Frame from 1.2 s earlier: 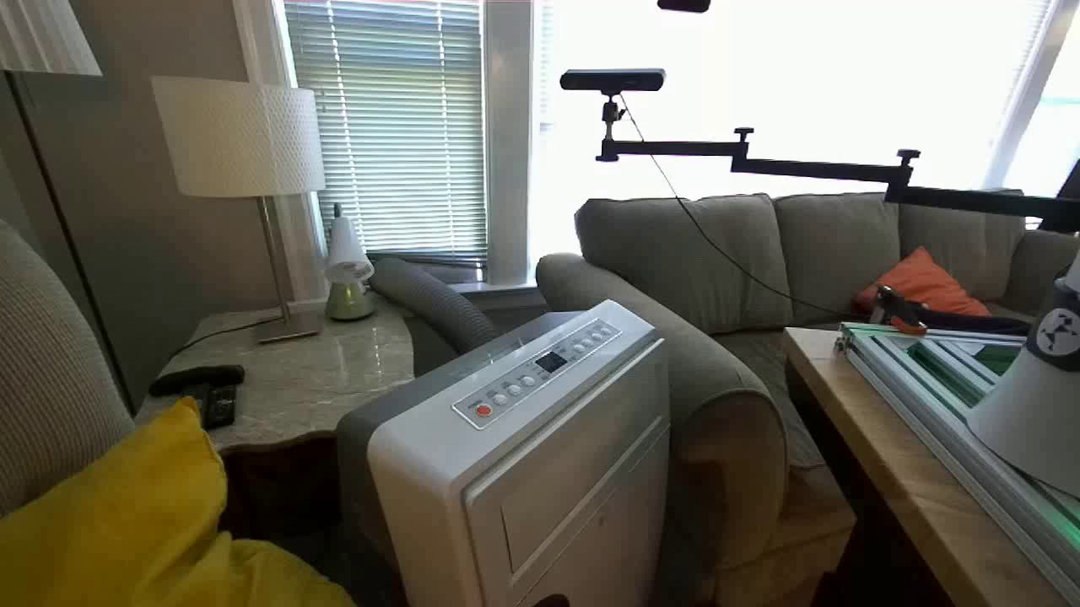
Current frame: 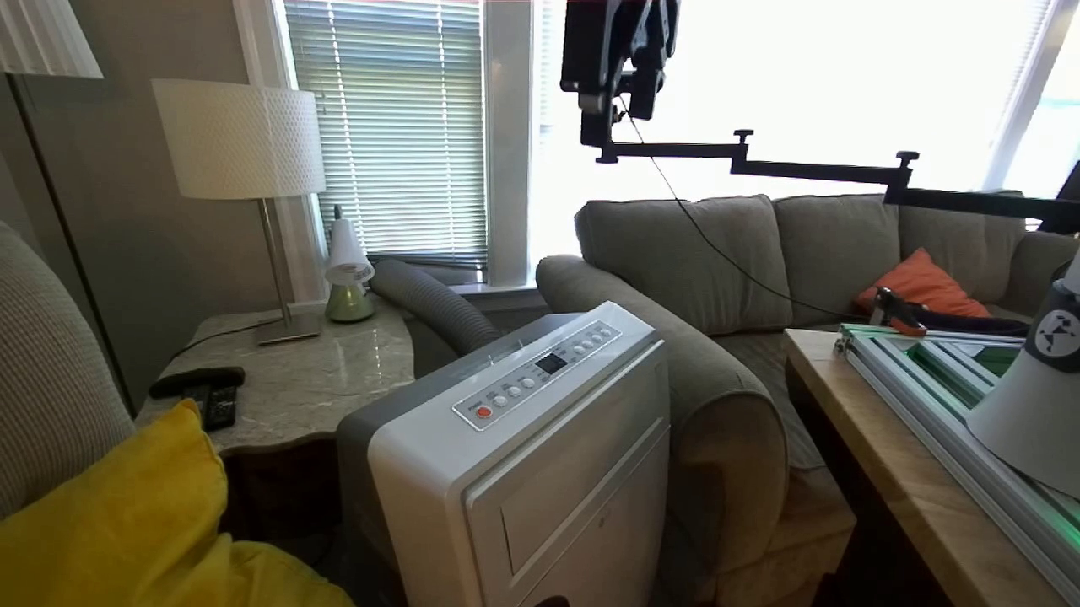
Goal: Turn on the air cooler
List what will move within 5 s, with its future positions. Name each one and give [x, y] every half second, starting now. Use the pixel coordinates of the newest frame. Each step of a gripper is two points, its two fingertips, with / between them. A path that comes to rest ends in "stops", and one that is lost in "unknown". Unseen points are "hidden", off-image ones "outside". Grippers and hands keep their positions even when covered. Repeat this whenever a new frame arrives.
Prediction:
gripper: [637, 119]/[593, 145] [629, 142]/[584, 173] [593, 193]/[547, 217] [573, 245]/[528, 272] [565, 251]/[521, 277] [550, 291]/[512, 321] [538, 327]/[512, 354] [516, 353]/[508, 362] [499, 375]/[499, 376] [491, 392]/[491, 393] [491, 400]/[491, 401]

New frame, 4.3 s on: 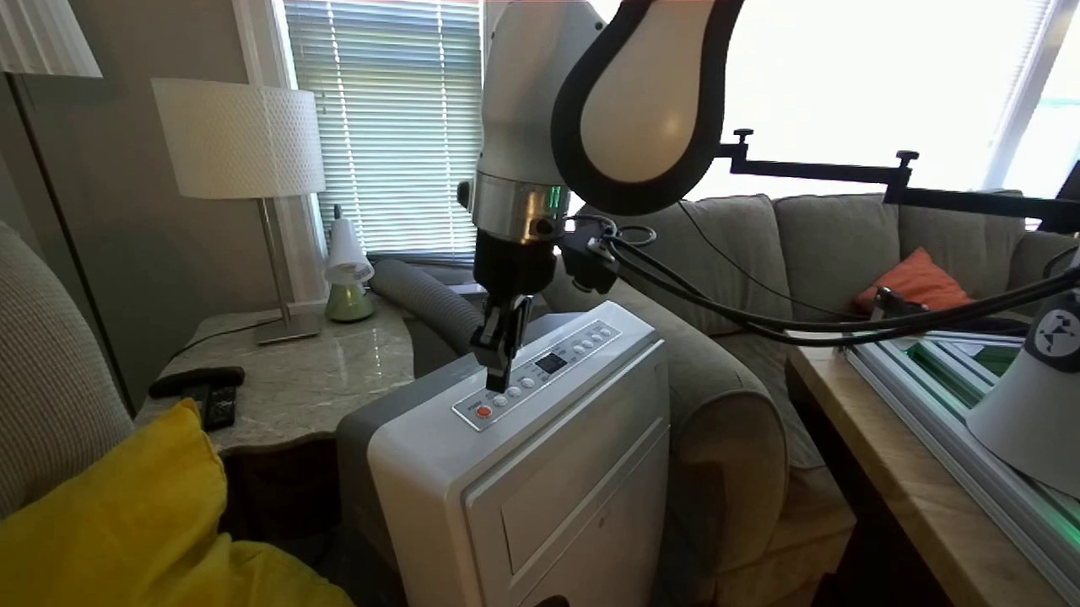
gripper: [495, 387]/[494, 388] [490, 397]/[490, 397] [490, 402]/[489, 402] [488, 403]/[488, 404] [481, 406]/[481, 407] [480, 412]/[480, 413] [480, 412]/[480, 413] [480, 412]/[480, 412] [484, 394]/[483, 394] [527, 321]/[525, 325] [557, 273]/[553, 290]

